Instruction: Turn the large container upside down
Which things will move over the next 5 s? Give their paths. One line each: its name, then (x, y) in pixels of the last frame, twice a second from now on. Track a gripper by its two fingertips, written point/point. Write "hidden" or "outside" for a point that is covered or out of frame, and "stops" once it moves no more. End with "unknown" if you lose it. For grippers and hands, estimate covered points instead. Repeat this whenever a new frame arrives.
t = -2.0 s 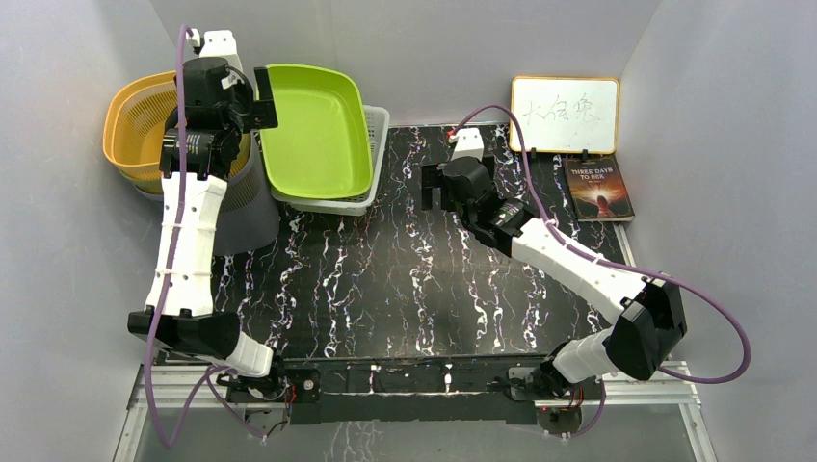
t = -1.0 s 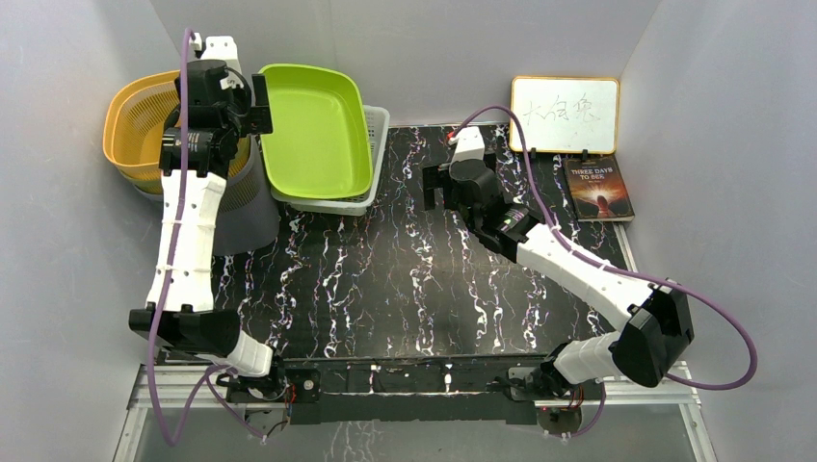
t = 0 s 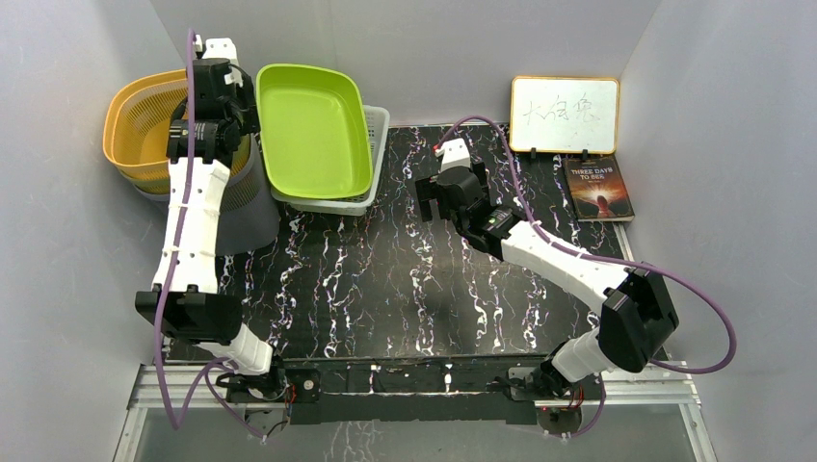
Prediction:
orange mesh bin: (181, 151) (181, 151) (174, 150) (164, 147) (116, 132) (76, 81) (86, 52) (231, 52) (324, 111) (385, 133) (413, 162)
robot's left gripper: (219, 120)/(243, 117) (222, 121)/(238, 119) (225, 120)/(228, 120) (208, 111)/(211, 110) (166, 94)/(170, 93) (82, 28)/(88, 26) outside (246, 28)/(248, 28) (300, 86)/(302, 86) (356, 84)/(358, 84) (420, 121)/(422, 121)
robot's right gripper: (428, 199)/(467, 189) (427, 201)/(465, 191) (427, 202)/(466, 191) (428, 203)/(466, 192) (428, 206)/(466, 196) (422, 202)/(460, 192) (427, 196)/(466, 187) (499, 129)/(541, 141) (523, 106)/(566, 123) (528, 95)/(571, 113) (551, 88)/(593, 108)

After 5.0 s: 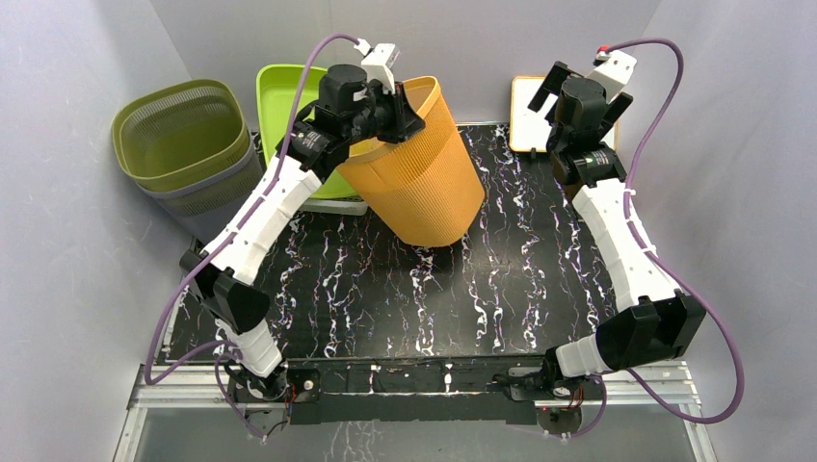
orange mesh bin: (414, 162) (417, 166) (443, 183) (439, 184) (440, 184) (440, 184) (441, 184) (442, 184) (384, 212) (357, 260) (336, 283)
robot's left gripper: (421, 122)/(423, 123) (437, 135)/(451, 140) (417, 123)/(456, 138) (267, 93)/(325, 95) (284, 118)/(340, 123) (269, 123)/(325, 127) (271, 132)/(326, 135) (266, 132)/(321, 134) (252, 113)/(309, 114) (250, 103)/(307, 104) (263, 98)/(320, 100)
robot's right gripper: (551, 90)/(593, 110) (551, 101)/(592, 120) (539, 103)/(581, 117) (438, 133)/(479, 124) (392, 182)/(420, 161) (391, 190)/(408, 176) (392, 193)/(401, 185) (392, 190)/(394, 189) (384, 177)/(386, 177) (387, 216)/(388, 216) (372, 234)/(372, 235)

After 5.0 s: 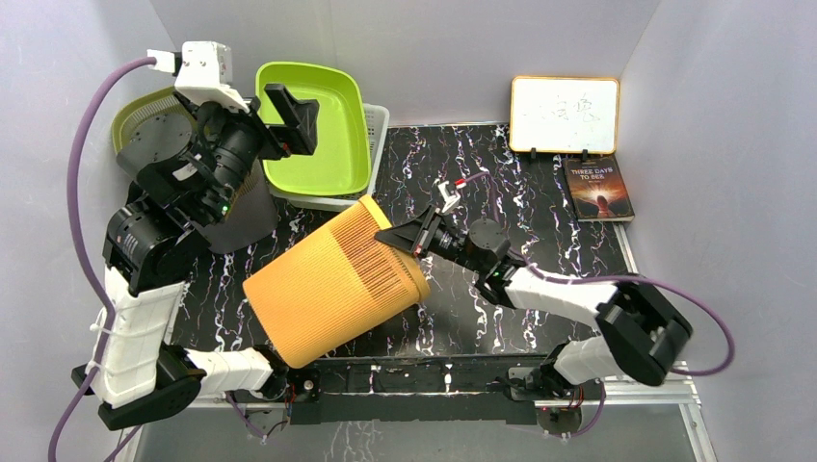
orange mesh bin: (336, 283) (335, 277) (382, 214) (434, 213) (455, 214) (458, 214) (458, 214) (458, 214) (458, 214) (457, 200) (456, 177)
robot's left gripper: (260, 99)/(318, 101) (264, 95)/(322, 97) (258, 98)/(317, 100) (262, 110)/(319, 112) (282, 125)/(336, 129) (282, 131)/(336, 135) (289, 137)/(342, 141) (293, 140)/(345, 144) (300, 143)/(351, 146) (304, 150)/(354, 153) (299, 163)/(348, 166)
robot's right gripper: (375, 234)/(375, 234) (383, 229)/(382, 230) (452, 204)/(451, 205) (489, 214)/(487, 222) (509, 192)/(512, 198) (515, 184)/(537, 204) (466, 127)/(503, 127) (453, 188)/(485, 163) (449, 265)/(469, 236) (445, 255)/(474, 244) (446, 212)/(479, 216)

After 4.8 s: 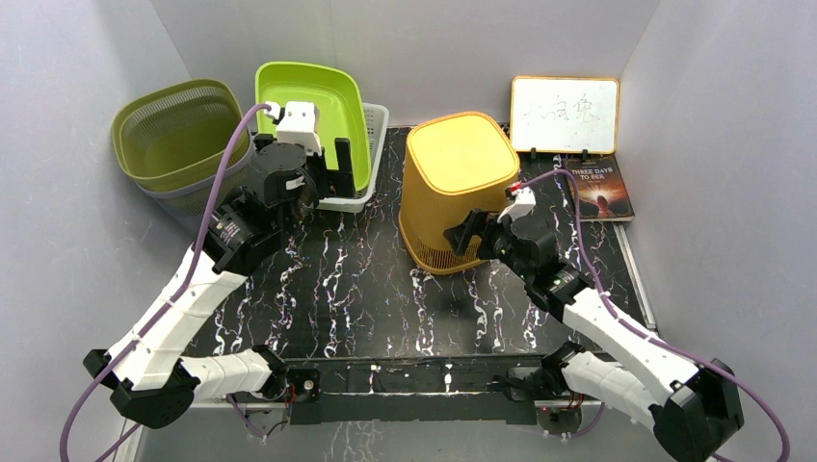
orange mesh bin: (457, 191) (454, 147) (453, 111) (461, 99) (466, 105) stops
robot's left gripper: (300, 159)/(350, 162) (299, 164)/(349, 167) (300, 172)/(348, 175) (302, 174)/(350, 178) (305, 177)/(353, 181) (283, 137)/(335, 140) (219, 105)/(267, 101) (213, 136)/(257, 126) (218, 128)/(253, 118) (230, 132)/(251, 127) (239, 130)/(243, 129)
robot's right gripper: (446, 230)/(479, 230) (434, 171)/(469, 178) (429, 124)/(463, 132) (448, 118)/(483, 127) (478, 137)/(513, 148) (472, 157)/(509, 163) (453, 187)/(490, 189) (455, 194)/(491, 196) stops

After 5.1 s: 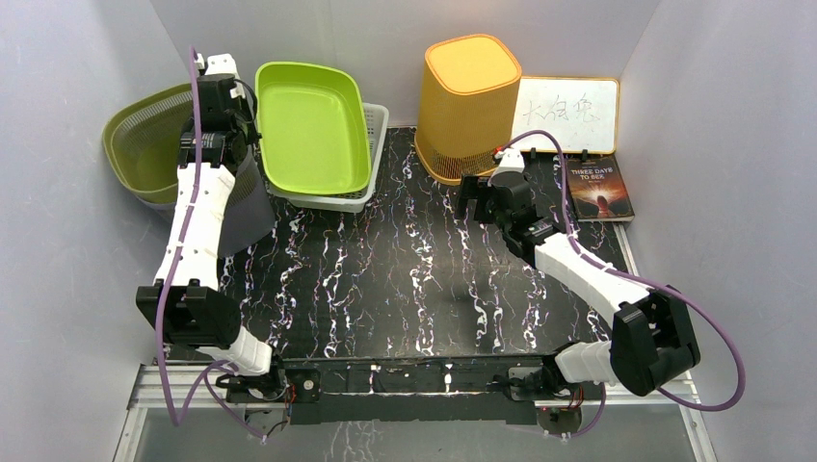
olive green mesh bin: (184, 158) (180, 158) (155, 146) (107, 104) (239, 75) (320, 137) (328, 169) (337, 209) (344, 212) stops
robot's left gripper: (238, 130)/(241, 129) (221, 119)/(224, 118) (195, 110)/(200, 109) (126, 70)/(132, 69) (146, 54)/(152, 53) (288, 108)/(290, 109) (304, 138)/(306, 138) (337, 183)/(340, 183) (365, 202)/(373, 204) (357, 209)/(393, 216) (296, 142)/(346, 145)
robot's right gripper: (457, 200)/(493, 201) (456, 203)/(492, 204) (454, 206)/(490, 207) (451, 210)/(486, 210) (456, 193)/(493, 194) (489, 148)/(532, 154) (510, 126)/(556, 136) (511, 126)/(556, 137) (508, 134)/(554, 142) (501, 143)/(547, 146) (457, 131)/(499, 121)

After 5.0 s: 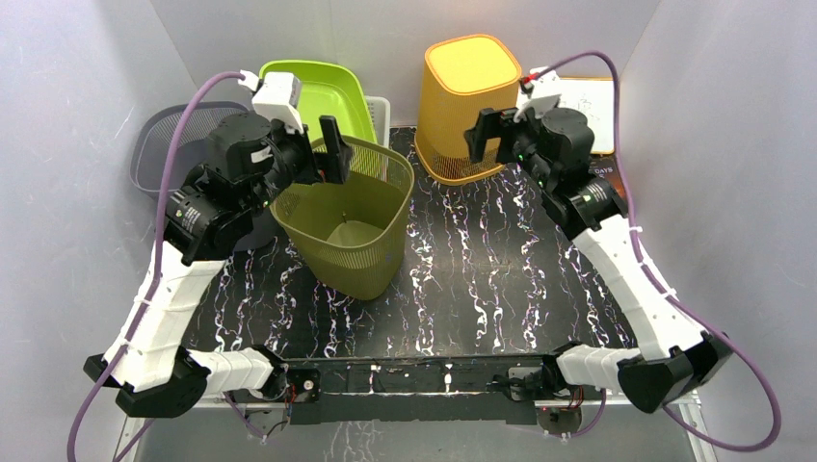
olive green mesh bin: (343, 214) (343, 214) (345, 214) (345, 214) (374, 209) (392, 215) (336, 270) (346, 271) (355, 267) stops
robot's left gripper: (304, 145)/(352, 149) (248, 140)/(304, 145) (212, 151)/(272, 150) (219, 158)/(277, 157) (228, 162)/(285, 162) (211, 156)/(270, 153) (186, 139)/(248, 133) (192, 138)/(254, 134) (198, 143)/(259, 140) (200, 148)/(261, 145) (204, 153)/(264, 150)
robot's right gripper: (464, 132)/(507, 123) (331, 214)/(361, 175) (316, 257)/(333, 218) (316, 258)/(337, 217) (320, 246)/(326, 235) (331, 240)/(339, 228) (339, 215)/(346, 210) (376, 202)/(376, 202) (380, 187)/(400, 176) (415, 202)/(426, 193) (416, 199)/(424, 184)

